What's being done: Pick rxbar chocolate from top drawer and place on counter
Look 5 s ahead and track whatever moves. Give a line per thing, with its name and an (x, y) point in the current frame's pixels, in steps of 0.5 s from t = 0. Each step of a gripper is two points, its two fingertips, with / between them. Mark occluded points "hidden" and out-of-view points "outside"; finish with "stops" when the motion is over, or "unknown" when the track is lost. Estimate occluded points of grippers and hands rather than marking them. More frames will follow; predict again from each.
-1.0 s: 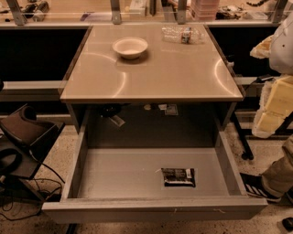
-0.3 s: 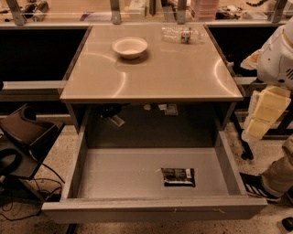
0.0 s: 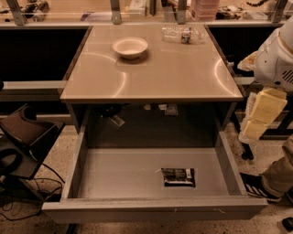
robot gripper with yellow fingers: (245, 140)/(239, 67) (208, 156)/(200, 92) (175, 170)/(167, 117) (172, 173)/(167, 119) (174, 180)/(176, 128) (170, 175)/(176, 122) (168, 182)/(175, 132) (166, 189)/(174, 142) (167, 192)/(175, 146) (166, 187)/(173, 148) (165, 180)/(170, 153)

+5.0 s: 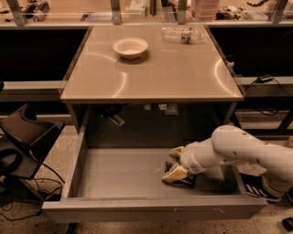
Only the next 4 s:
black chocolate RXBAR: (180, 175) (189, 165) (203, 149) (214, 121) (208, 95) (181, 80) (166, 76) stops
robot gripper with yellow fingers: (165, 180)/(170, 153) (173, 160)/(173, 155) (190, 138)/(189, 134) (201, 109)/(201, 104) (197, 81)/(197, 76) (170, 67)/(170, 62) (153, 64)/(153, 60) (153, 69)/(153, 66) (152, 69)/(152, 66)

